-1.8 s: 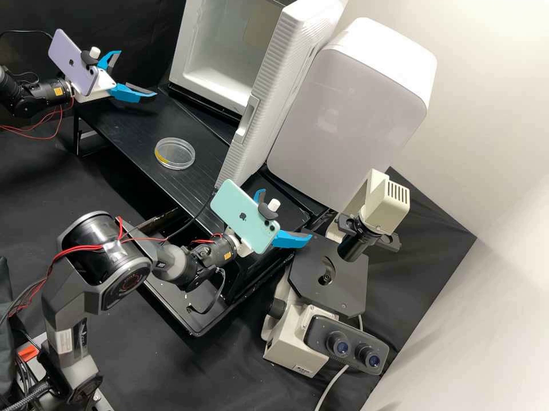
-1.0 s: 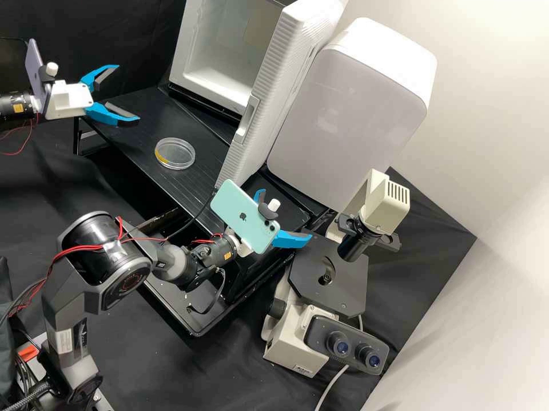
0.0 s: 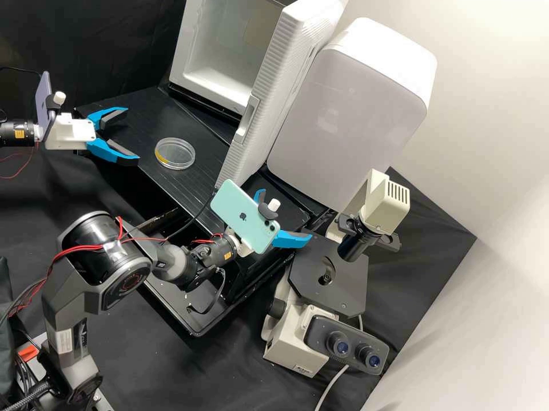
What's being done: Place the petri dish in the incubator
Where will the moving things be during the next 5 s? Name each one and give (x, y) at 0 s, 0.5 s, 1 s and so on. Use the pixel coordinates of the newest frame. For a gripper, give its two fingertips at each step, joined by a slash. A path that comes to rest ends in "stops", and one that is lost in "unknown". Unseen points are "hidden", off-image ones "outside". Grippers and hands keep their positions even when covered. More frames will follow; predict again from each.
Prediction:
left gripper: (128, 109)/(140, 158) (134, 108)/(146, 158) (142, 106)/(154, 156) (147, 109)/(160, 159) (151, 117)/(163, 166) (157, 121)/(169, 167) (164, 125)/(175, 169) (168, 127)/(179, 170) (171, 127)/(182, 170) (173, 127)/(184, 170) (175, 127)/(187, 171)

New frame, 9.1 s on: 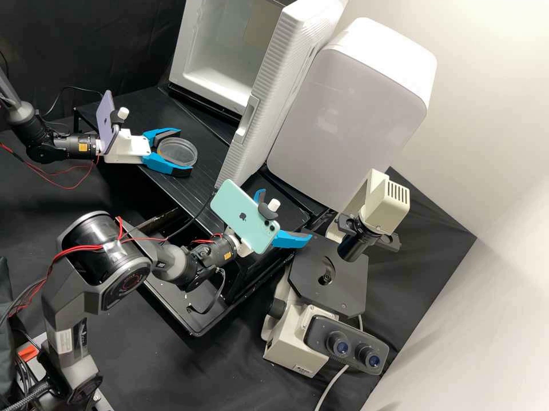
clear petri dish with yellow tape: (177, 152) (174, 142) (171, 131) (169, 121) (173, 108) (187, 97) (201, 92) (216, 88) (225, 86) (230, 86) (236, 84)
left gripper: (181, 130)/(192, 168) (177, 120)/(190, 156) (174, 110)/(188, 144) (171, 99)/(186, 133) (174, 85)/(191, 121) (186, 74)/(206, 111) (198, 71)/(222, 105) (210, 67)/(237, 99) (219, 66)/(246, 97) (224, 67)/(251, 97) (230, 65)/(256, 94)

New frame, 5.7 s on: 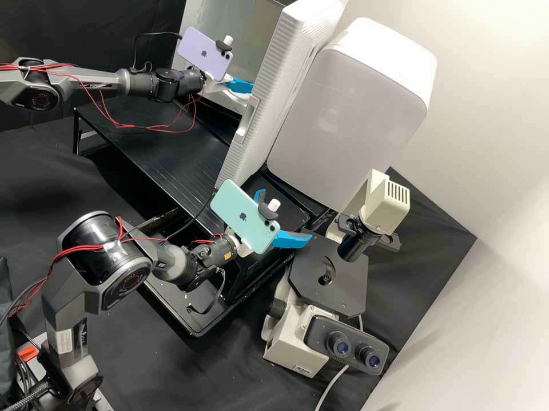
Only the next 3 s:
left gripper: (232, 59)/(259, 86) (230, 63)/(257, 91) (228, 65)/(257, 95) (225, 62)/(257, 98) (221, 61)/(257, 98) (215, 61)/(252, 99) (207, 68)/(243, 114)

